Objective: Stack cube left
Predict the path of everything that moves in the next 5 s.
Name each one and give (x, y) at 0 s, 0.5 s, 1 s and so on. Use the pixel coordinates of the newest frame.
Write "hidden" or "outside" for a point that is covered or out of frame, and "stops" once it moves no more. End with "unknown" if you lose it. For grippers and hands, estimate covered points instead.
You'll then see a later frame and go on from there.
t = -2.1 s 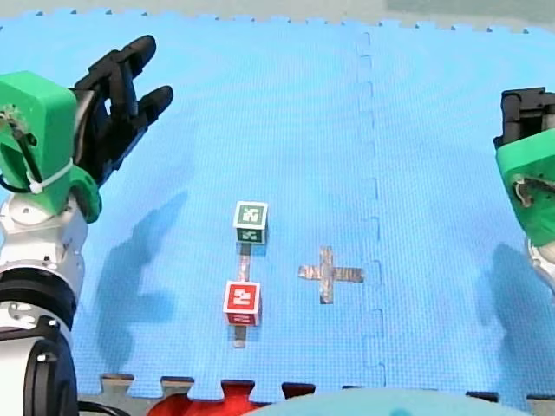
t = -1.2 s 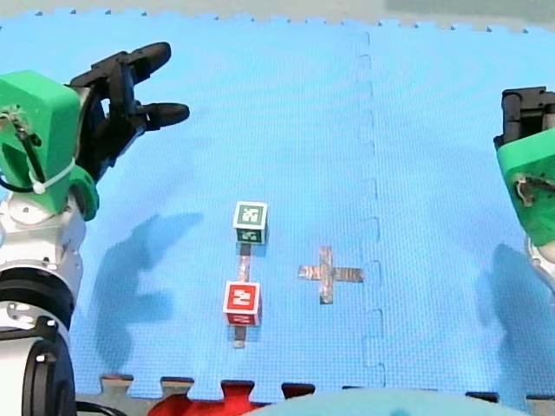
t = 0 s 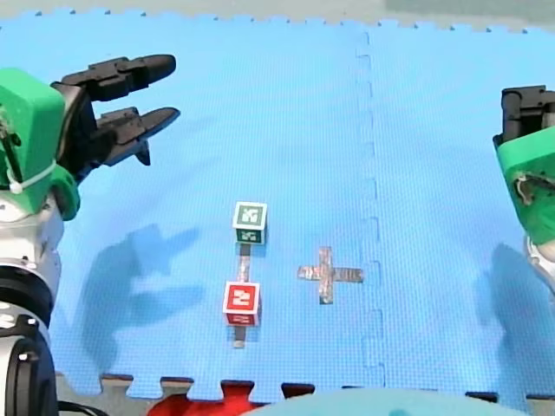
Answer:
robot's left hand: (156, 135) (141, 140) (136, 180) (139, 218) (154, 248) (169, 272) (177, 285) (188, 303) (191, 314) (188, 322) (187, 322)
robot's right hand: (479, 122) (479, 121) (478, 121) (478, 119) (479, 119) (480, 117) (481, 114) (483, 110) (486, 108) (489, 102) (489, 101)

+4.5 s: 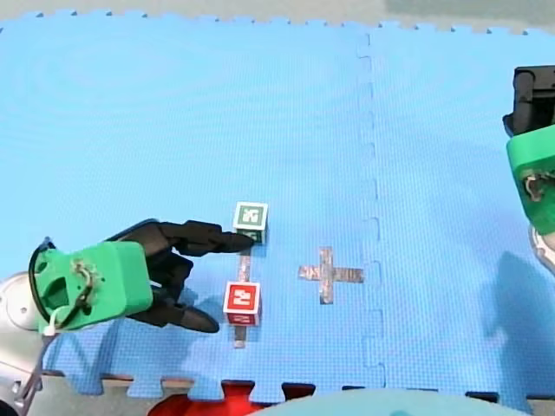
red cube with marker: (242, 302) (242, 302) (243, 302) (245, 298) (245, 290) (246, 283) (247, 278) (247, 276) (248, 273) stops
robot's left hand: (188, 322) (187, 322) (200, 325) (210, 326) (203, 322) (202, 327) (211, 318) (215, 311) (201, 301) (197, 303) (200, 296)

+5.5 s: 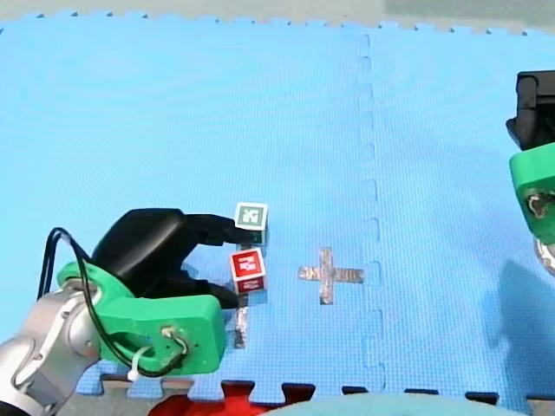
red cube with marker: (248, 270) (248, 271) (250, 273) (253, 275) (256, 276) (256, 276) (256, 276) (256, 276) (259, 275) (267, 276) (283, 269)
green cube with marker: (251, 223) (251, 223) (251, 223) (253, 224) (253, 224) (253, 218) (256, 209) stops
robot's left hand: (204, 289) (197, 286) (194, 290) (211, 293) (214, 303) (221, 310) (232, 302) (233, 303) (230, 301) (233, 296) (246, 285)
robot's right hand: (491, 107) (496, 100) (496, 99) (496, 100) (495, 103) (496, 102) (497, 101) (498, 99) stops

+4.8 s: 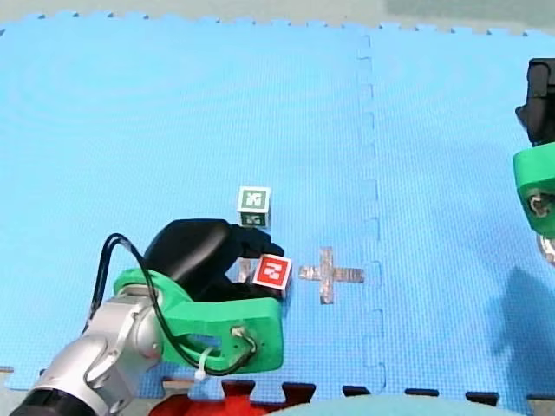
red cube with marker: (272, 275) (299, 260) (310, 251) (316, 249) (319, 248) (322, 247) (332, 247) (344, 264) (345, 272) (344, 268) (355, 265)
robot's left hand: (235, 295) (259, 279) (267, 272) (279, 260) (278, 268) (285, 266) (296, 265) (306, 278) (300, 288) (300, 285) (301, 271)
robot's right hand: (501, 94) (495, 97) (494, 104) (488, 107) (481, 107) (480, 105) (479, 106) (477, 98) (478, 91) (482, 95) (483, 99)

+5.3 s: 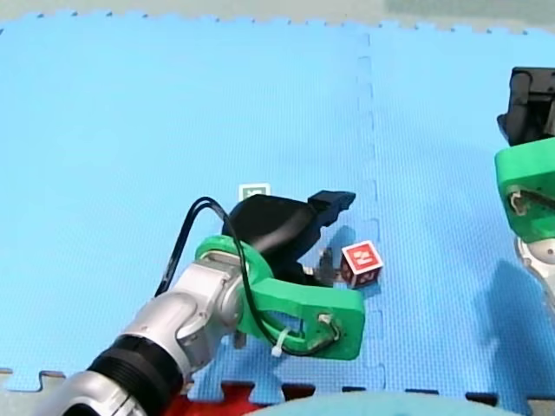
red cube with marker: (361, 263) (361, 263) (361, 263) (361, 263) (361, 263) (360, 263) (361, 263) (347, 267) (328, 273) (312, 279) (299, 284)
robot's left hand: (300, 283) (296, 294) (292, 287) (307, 282) (318, 291) (322, 284) (321, 284) (310, 284) (260, 285) (247, 288) (262, 289)

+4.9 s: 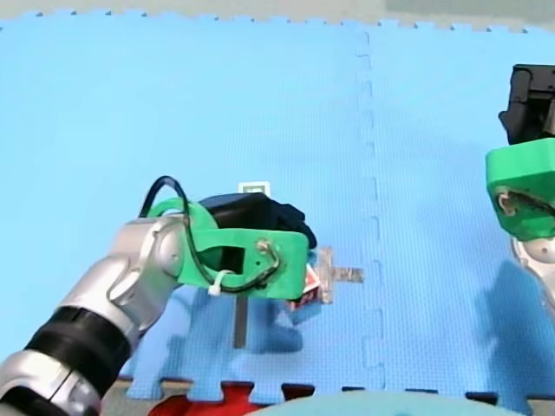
robot's left hand: (259, 290) (268, 290) (269, 282) (284, 263) (273, 272) (240, 253) (209, 241) (191, 224) (202, 210) (217, 186) (220, 178)
robot's right hand: (484, 99) (483, 100) (480, 102) (483, 104) (484, 115) (486, 121) (487, 126) (485, 127) (496, 123) (500, 125) (501, 126)

